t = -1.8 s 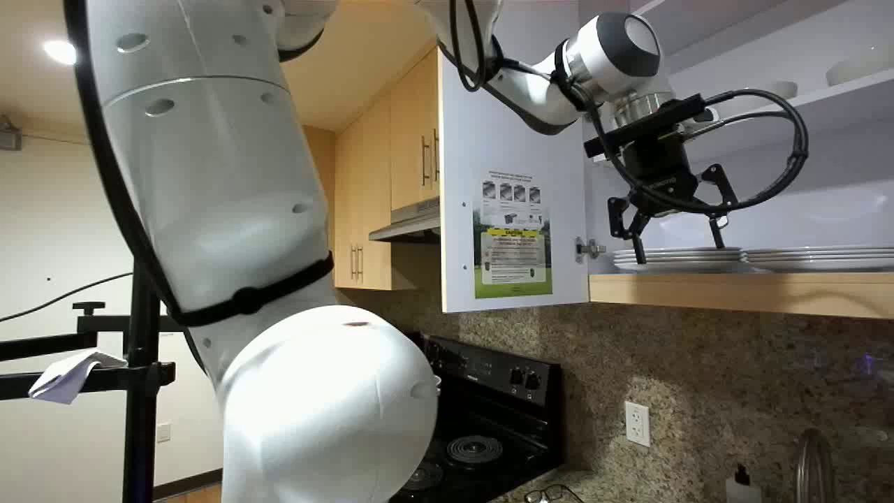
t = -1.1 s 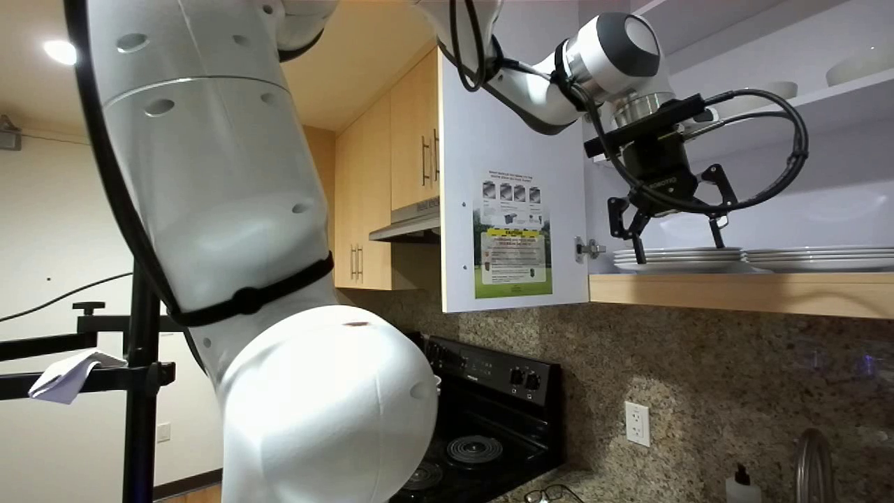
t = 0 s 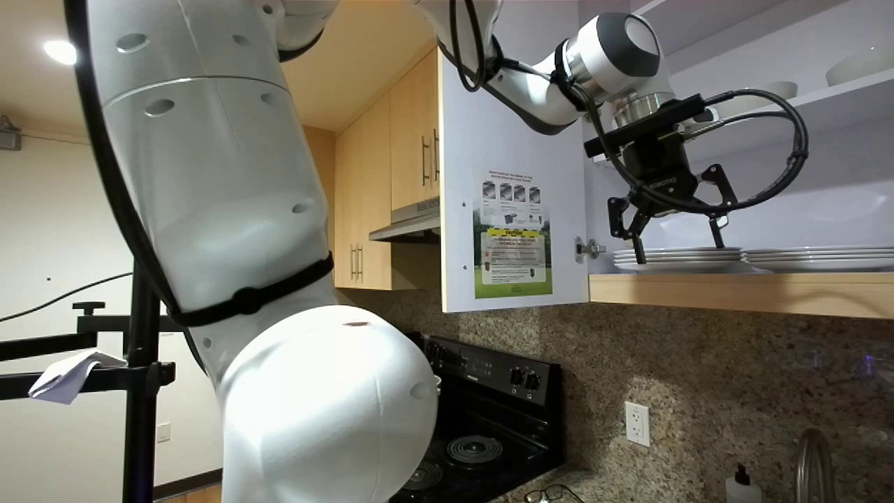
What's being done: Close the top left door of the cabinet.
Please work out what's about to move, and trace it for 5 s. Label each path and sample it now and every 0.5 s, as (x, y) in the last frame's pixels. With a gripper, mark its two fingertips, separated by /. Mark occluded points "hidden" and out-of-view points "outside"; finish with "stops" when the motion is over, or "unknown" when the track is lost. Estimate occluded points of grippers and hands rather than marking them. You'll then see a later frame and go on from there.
gripper: (719, 249)/(647, 263) (710, 242)/(641, 258) (695, 215)/(628, 235) (647, 184)/(587, 209) (609, 153)/(555, 184) (579, 150)/(551, 172) (549, 143)/(546, 147) (525, 140)/(525, 141) (510, 175)/(509, 176) (503, 226)/(502, 226) (510, 230)/(510, 230)

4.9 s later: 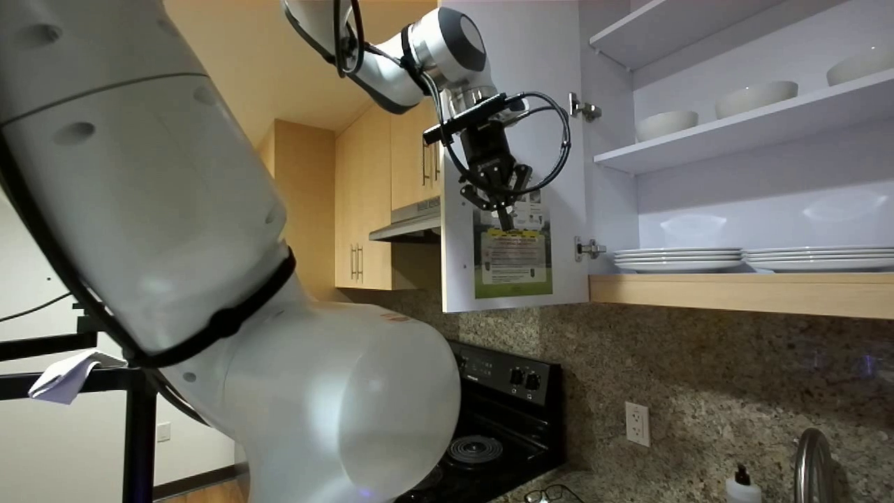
gripper: (510, 230)/(510, 230) (483, 258)/(482, 259) (448, 272)/(448, 272) (431, 261)/(430, 261) (425, 237)/(425, 237) (424, 223)/(424, 223) (414, 233)/(413, 233) (414, 229)/(413, 229) (423, 218)/(422, 218) (436, 211)/(436, 211) (448, 202)/(448, 202)

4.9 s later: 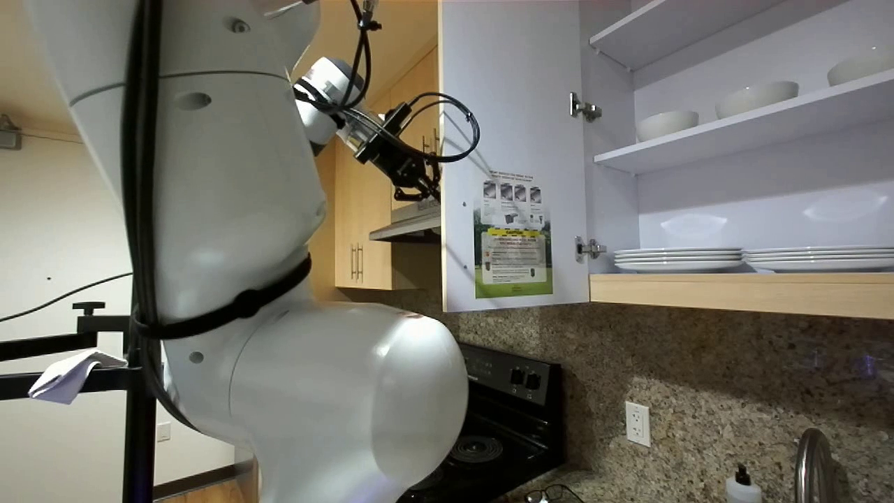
wooden cabinet door with white inner face: (513, 152) (515, 152) (517, 152) (531, 153) (559, 154) (592, 155) (611, 155) (628, 155) (640, 155) (650, 155) (659, 154)
gripper: (447, 203)/(447, 203) (454, 198)/(454, 199) (462, 189)/(462, 189) (484, 181)/(484, 181) (532, 167)/(532, 168) (598, 130)/(598, 131) (623, 115)/(623, 116) (630, 129)/(629, 129) (642, 130)/(641, 130) (652, 129)/(652, 129) (667, 138)/(666, 138)

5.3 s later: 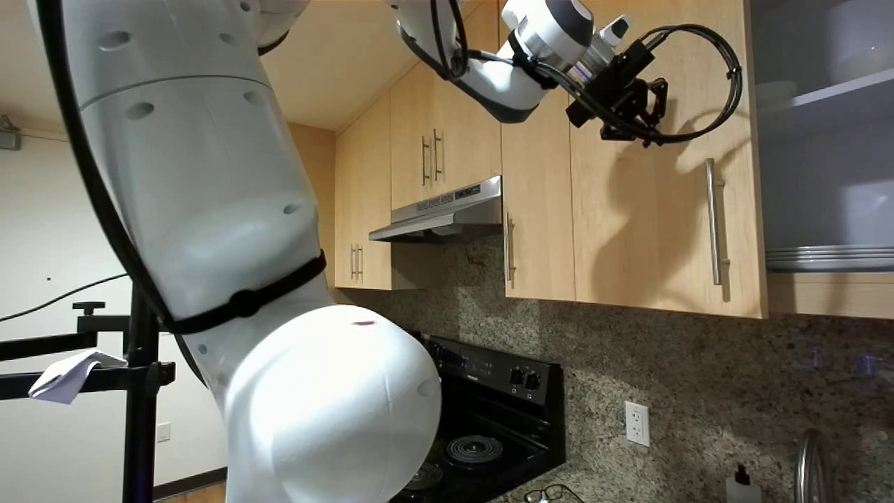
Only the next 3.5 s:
gripper: (663, 142)/(662, 142) (619, 162)/(618, 162) (563, 226)/(562, 226) (546, 274)/(545, 274) (558, 297)/(534, 294) (575, 288)/(526, 283) (584, 284)/(527, 284) (589, 283)/(530, 285)

